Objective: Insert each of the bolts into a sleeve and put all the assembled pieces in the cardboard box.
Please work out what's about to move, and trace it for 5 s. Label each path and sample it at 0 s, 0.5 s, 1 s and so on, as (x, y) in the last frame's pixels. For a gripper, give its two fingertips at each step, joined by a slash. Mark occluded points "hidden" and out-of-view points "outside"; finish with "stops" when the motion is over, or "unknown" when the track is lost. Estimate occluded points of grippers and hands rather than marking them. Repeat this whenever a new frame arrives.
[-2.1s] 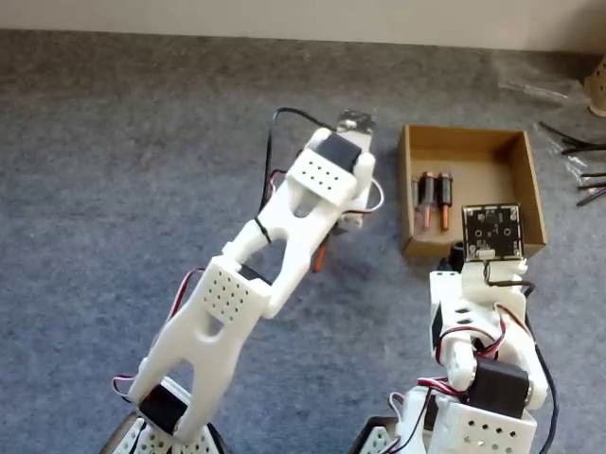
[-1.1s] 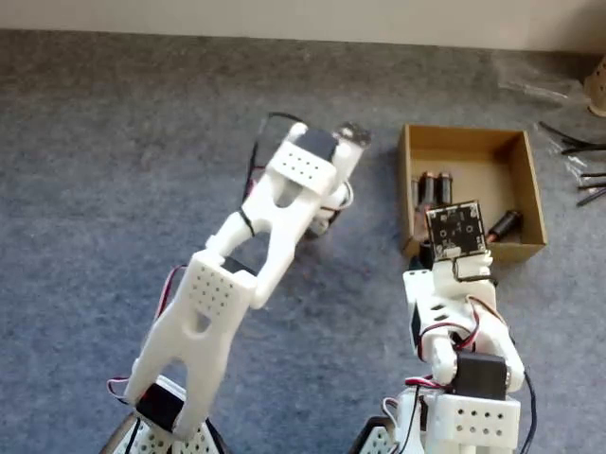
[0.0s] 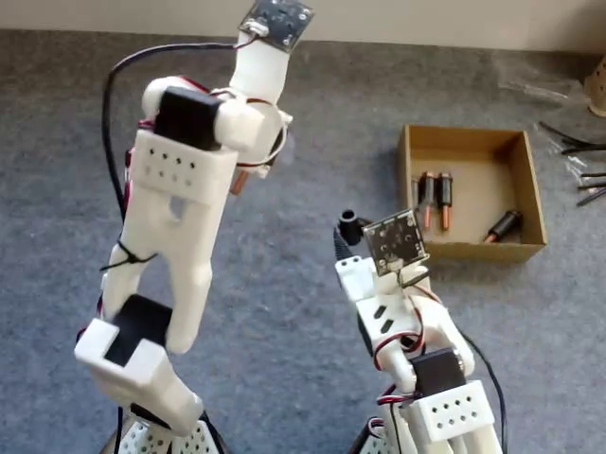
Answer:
copper bolt: (250, 162) (255, 162) (259, 163) (262, 172) (263, 188) (270, 191) (270, 195) (271, 198) (271, 202) (270, 204) (271, 209)
black sleeve: (349, 227) (339, 228) (328, 229) (312, 234) (294, 243) (297, 240) (294, 234) (290, 236) (289, 238) (285, 242) (285, 242)
left gripper: (252, 138)/(268, 145) (253, 141)/(271, 148) (253, 145)/(274, 152) (251, 155)/(275, 162) (247, 173)/(272, 177) (251, 177)/(275, 176) (251, 180)/(275, 179) (252, 182)/(275, 181) (253, 185)/(276, 184) (251, 187)/(275, 186) (253, 193)/(277, 192)
right gripper: (337, 228)/(360, 220) (327, 229)/(349, 221) (316, 229)/(339, 223) (300, 235)/(323, 228) (283, 244)/(305, 236) (284, 240)/(307, 232) (282, 234)/(305, 225) (279, 238)/(300, 227) (277, 240)/(298, 227) (273, 245)/(294, 231) (273, 244)/(294, 231)

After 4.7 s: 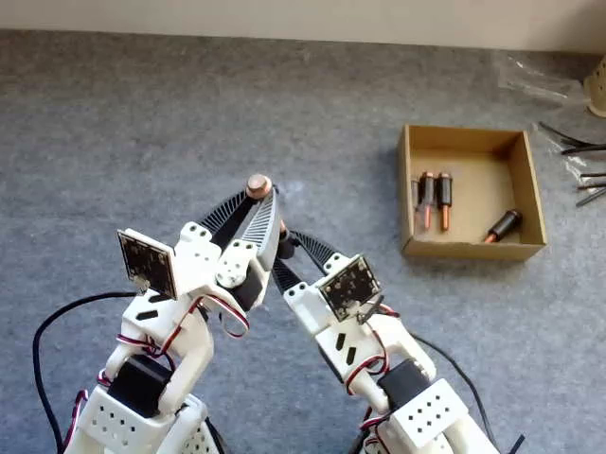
copper bolt: (270, 204) (271, 213) (273, 221) (282, 225) (287, 236) (336, 220) (409, 201) (444, 178) (465, 162) (471, 179) (465, 185)
black sleeve: (284, 243) (285, 241) (286, 238) (286, 237) (286, 235) (336, 222) (408, 203) (443, 177) (464, 154) hidden (465, 175)
left gripper: (251, 187)/(275, 186) (254, 197)/(278, 196) (257, 207)/(281, 206) (266, 208)/(294, 216) (258, 202)/(299, 216) (237, 194)/(270, 201) (234, 197)/(244, 200) (239, 201)/(244, 203) (243, 203)/(248, 205) stops
right gripper: (272, 246)/(293, 232) (274, 243)/(294, 230) (276, 240)/(296, 228) (276, 239)/(296, 228) (276, 237)/(297, 227) (324, 222)/(347, 214) (389, 200)/(418, 198) (428, 175)/(453, 175) (455, 156)/(475, 156) (462, 166)/(481, 167) (456, 173)/(477, 175)

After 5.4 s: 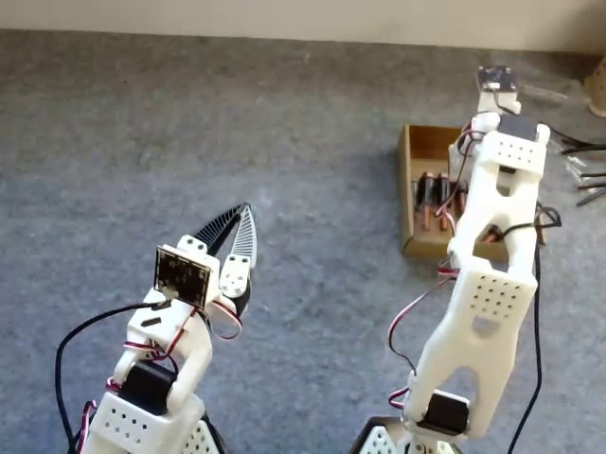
left gripper: (243, 203)/(248, 205) (230, 198)/(236, 199) (167, 184)/(172, 184) (146, 189)/(152, 189) (135, 195)/(140, 195) (135, 201)/(139, 201) (120, 201)/(125, 201) stops
right gripper: (452, 176)/(478, 178) (437, 142)/(464, 142) (440, 118)/(464, 118) (438, 142)/(456, 141) (442, 170)/(455, 169) (450, 208)/(460, 208) (432, 256)/(441, 256) (418, 276)/(426, 275) (437, 264)/(443, 264) (433, 259)/(439, 259) (400, 272)/(406, 271)

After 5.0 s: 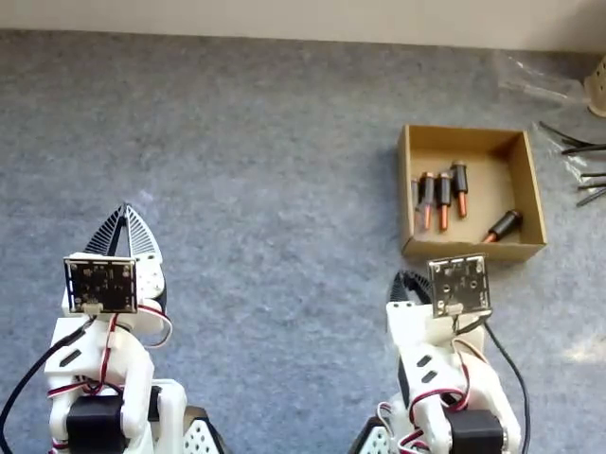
left gripper: (123, 203)/(128, 203) (135, 228)/(140, 228) (147, 252)/(152, 252) (165, 273)/(170, 273) (167, 289)/(173, 290) (157, 305)/(163, 305) (149, 317)/(155, 317) (151, 317)/(157, 317) stops
right gripper: (400, 272)/(406, 271) (395, 293)/(402, 292) (390, 313)/(398, 312) (388, 321)/(396, 321) stops

